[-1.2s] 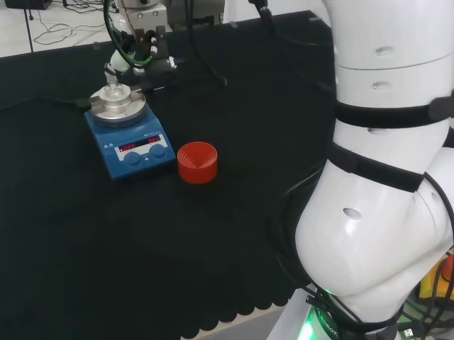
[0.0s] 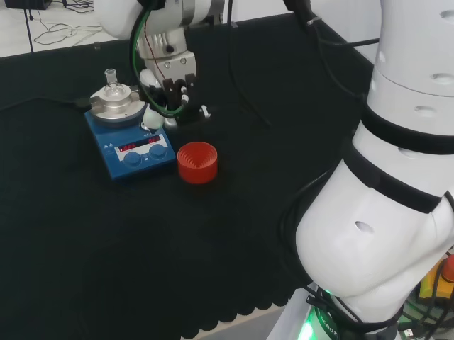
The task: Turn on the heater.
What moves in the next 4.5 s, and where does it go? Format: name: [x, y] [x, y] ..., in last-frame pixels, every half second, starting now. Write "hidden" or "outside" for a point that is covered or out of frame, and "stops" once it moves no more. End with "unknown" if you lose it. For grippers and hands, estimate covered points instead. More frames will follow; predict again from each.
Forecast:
robot's hand: [150, 112] [157, 139] [158, 151] [153, 150] [150, 153] [150, 154] [150, 155] [149, 157] [151, 159] [153, 161]

